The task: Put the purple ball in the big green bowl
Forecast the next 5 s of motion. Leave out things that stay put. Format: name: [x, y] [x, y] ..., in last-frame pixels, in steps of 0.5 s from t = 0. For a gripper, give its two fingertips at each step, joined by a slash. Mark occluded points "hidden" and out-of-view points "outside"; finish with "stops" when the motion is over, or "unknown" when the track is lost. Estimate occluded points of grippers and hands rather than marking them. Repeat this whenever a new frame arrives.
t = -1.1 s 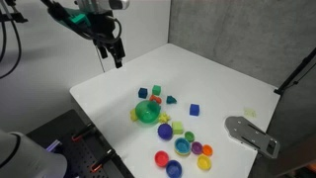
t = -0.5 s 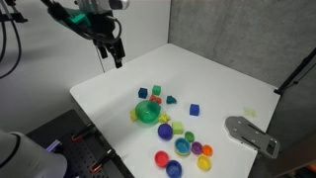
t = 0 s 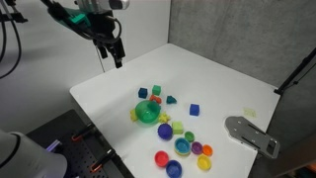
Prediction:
gripper: [118, 68]/[105, 59] [119, 68]/[106, 59] [132, 71]/[119, 63] [140, 86]/[129, 77] [140, 98]/[129, 89] [148, 105]/[138, 96] [164, 119]/[155, 107] [172, 130]/[164, 117] [168, 136]/[161, 124] stops

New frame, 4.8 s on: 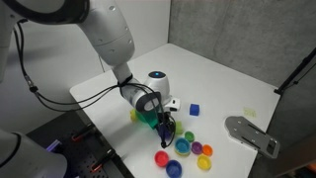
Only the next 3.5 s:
purple ball: [165, 132] [166, 132] [167, 128] [164, 111] [152, 102] [147, 112] stops
gripper: [170, 134]/[161, 123] [169, 134]/[163, 126] [169, 129]/[163, 123] [167, 110]/[161, 105] [153, 102]/[147, 96] [145, 105]/[137, 96] [141, 94]/[132, 86] [142, 84]/[132, 75]

